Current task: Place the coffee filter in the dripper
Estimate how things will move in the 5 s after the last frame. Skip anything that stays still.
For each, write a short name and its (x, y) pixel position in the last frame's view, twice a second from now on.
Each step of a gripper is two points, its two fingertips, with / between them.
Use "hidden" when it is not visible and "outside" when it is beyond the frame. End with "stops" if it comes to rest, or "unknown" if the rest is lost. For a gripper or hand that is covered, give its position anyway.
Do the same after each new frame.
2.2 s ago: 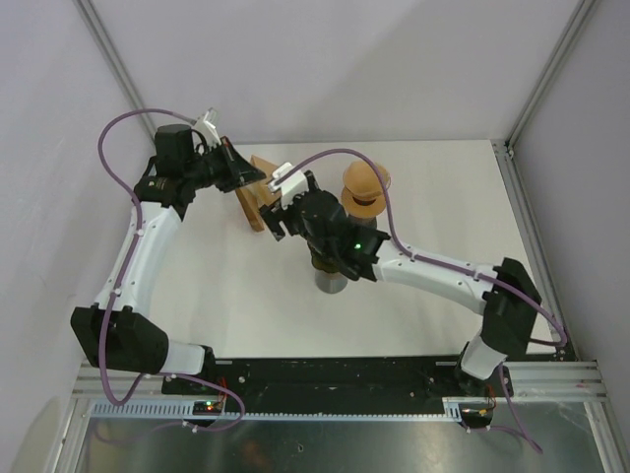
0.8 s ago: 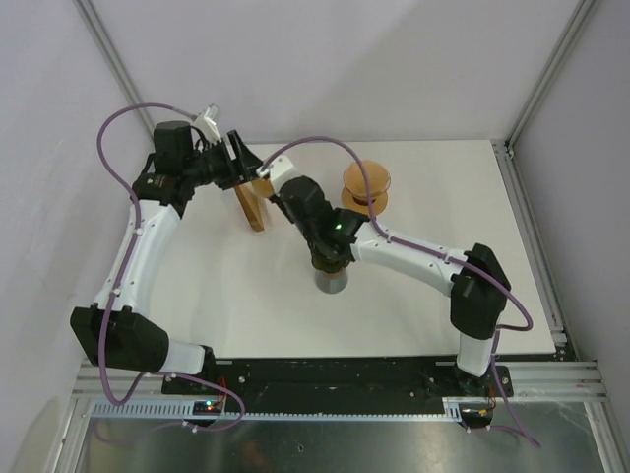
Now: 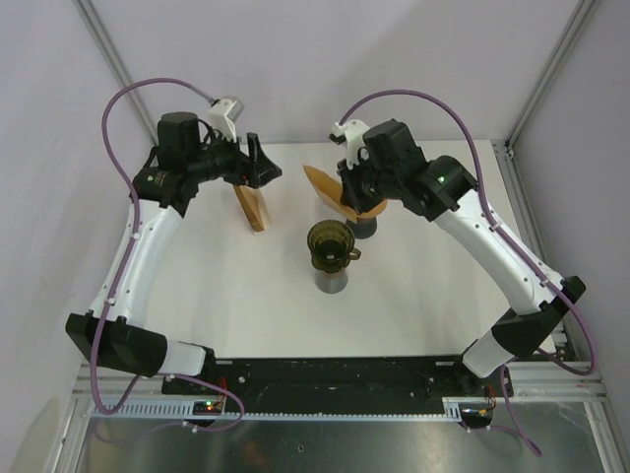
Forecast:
brown paper coffee filter: (331, 193) (333, 227) (329, 231) (329, 230) (333, 229) (336, 228) (338, 227) (340, 228) stops
robot's left gripper: (258, 164)/(280, 170) (272, 170)/(294, 181) (287, 187)/(304, 196) (306, 205)/(312, 209) (311, 212)/(311, 212) (314, 208)/(314, 208) (322, 204)/(322, 204) (314, 212)/(314, 212) (312, 204)/(312, 204) stops
robot's right gripper: (343, 199)/(343, 199) (348, 230)/(348, 230) (341, 239)/(341, 239) (342, 235)/(342, 235) (344, 232)/(349, 228) (341, 230)/(355, 219) (343, 224)/(363, 207) (342, 190)/(343, 189) (335, 213)/(335, 213) (343, 213)/(343, 213) (356, 196)/(356, 196)

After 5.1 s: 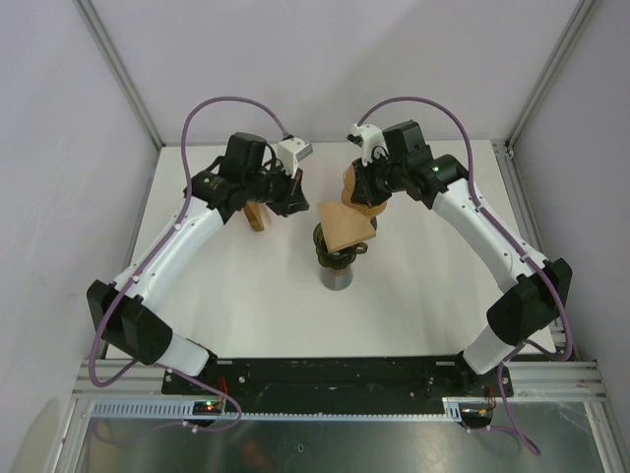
robot's left gripper: (308, 206)/(308, 206) (308, 209)/(308, 209) (308, 212)/(308, 212) (308, 211)/(308, 211) (306, 210)/(306, 210) (295, 201)/(295, 201) (290, 197)/(290, 197) stops
robot's right gripper: (353, 199)/(353, 199) (346, 204)/(346, 204) (343, 212)/(343, 212) (332, 228)/(332, 228) (332, 238)/(332, 238) (338, 245)/(338, 245) (337, 248)/(337, 248) (336, 246)/(336, 246) (336, 241)/(336, 241) (334, 236)/(338, 231) (330, 239)/(340, 227)

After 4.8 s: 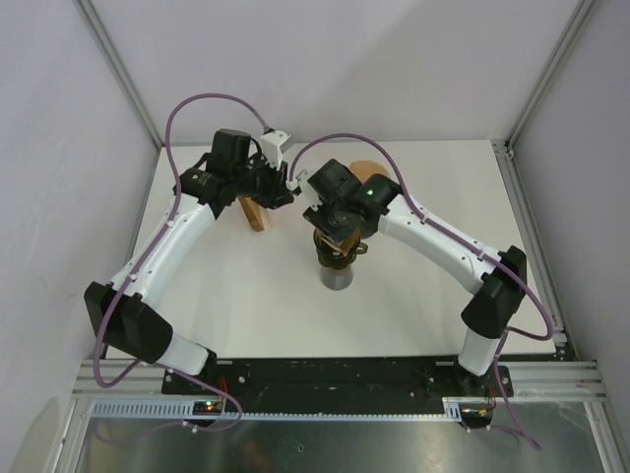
robot's left gripper: (290, 197)/(292, 198) (290, 197)/(298, 201) (289, 196)/(304, 205) (305, 195)/(324, 208) (323, 192)/(343, 206) (327, 195)/(346, 208) (326, 194)/(346, 207) (322, 203)/(339, 215) (315, 212)/(330, 221) (312, 221)/(325, 230) (311, 224)/(323, 233)
robot's right gripper: (331, 238)/(340, 228) (327, 232)/(340, 217) (326, 227)/(342, 210) (345, 204)/(366, 191) (361, 220)/(380, 213) (355, 225)/(369, 220) (344, 231)/(356, 226) (344, 234)/(357, 226) (344, 231)/(358, 222) (344, 233)/(357, 223) (343, 236)/(356, 227)

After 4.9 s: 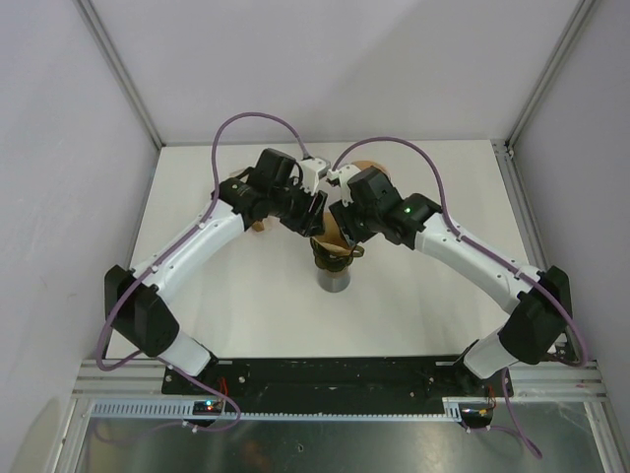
robot's left gripper: (311, 223)/(324, 231) (310, 230)/(322, 238) (309, 230)/(322, 238) (309, 227)/(323, 237) (308, 220)/(323, 232) (308, 221)/(323, 232) (308, 221)/(323, 233) (308, 216)/(325, 229) (307, 212)/(326, 226) stops
robot's right gripper: (342, 236)/(356, 227) (342, 236)/(355, 227) (340, 236)/(353, 227) (341, 237)/(354, 229) (343, 238)/(356, 229) (343, 237)/(356, 228) (341, 233)/(356, 223) (343, 228)/(359, 217) (342, 227)/(358, 217) (341, 228)/(358, 216) (340, 221)/(358, 208)

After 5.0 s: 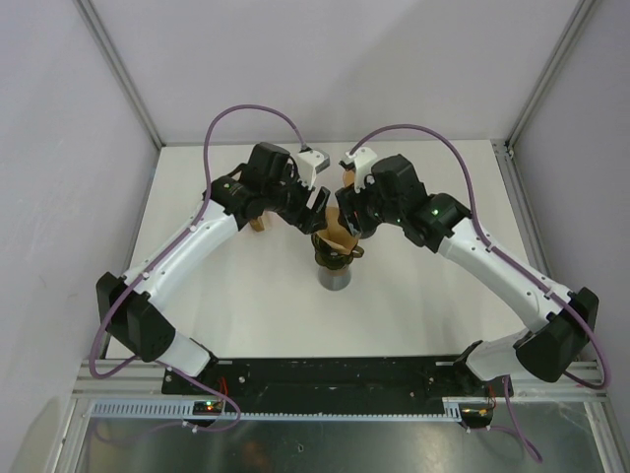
robot's left gripper: (306, 209)/(326, 225) (306, 208)/(326, 224) (304, 211)/(322, 226) (303, 220)/(319, 233) (305, 222)/(321, 235) (303, 216)/(321, 230) (298, 207)/(316, 221) (305, 216)/(320, 226) (311, 221)/(318, 226) stops
robot's right gripper: (340, 220)/(358, 207) (338, 221)/(338, 221) (335, 240)/(335, 240) (335, 243)/(335, 243) (332, 242)/(332, 242) (333, 243)/(333, 243) (335, 248)/(335, 248) (329, 247)/(329, 247) (329, 247)/(329, 247) (329, 240)/(329, 240) (328, 229)/(328, 229)

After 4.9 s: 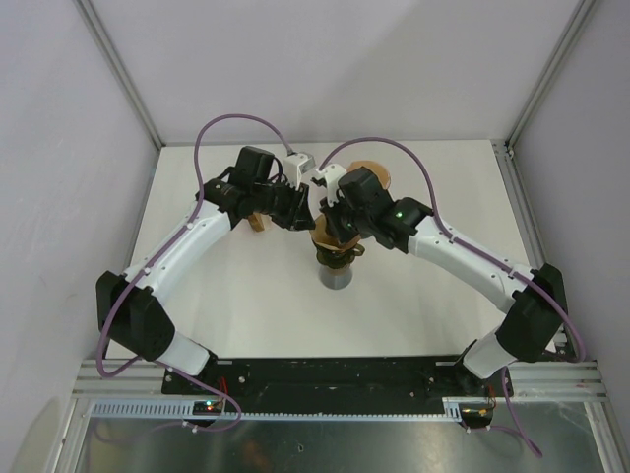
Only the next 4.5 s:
robot's left gripper: (310, 223)/(315, 226) (310, 223)/(315, 226) (305, 220)/(316, 226) (302, 212)/(318, 222) (295, 198)/(318, 212) (258, 179)/(286, 188) (209, 195)/(240, 195) (202, 224)/(232, 223) (199, 228)/(229, 226) (196, 225)/(226, 222)
robot's right gripper: (327, 230)/(327, 230) (343, 216)/(343, 216) (354, 209)/(354, 209) (355, 210)/(355, 210) (364, 205)/(364, 205) (405, 202)/(421, 199) (440, 206)/(474, 213) (445, 225)/(477, 235) (446, 241)/(477, 251) (448, 236)/(479, 246)

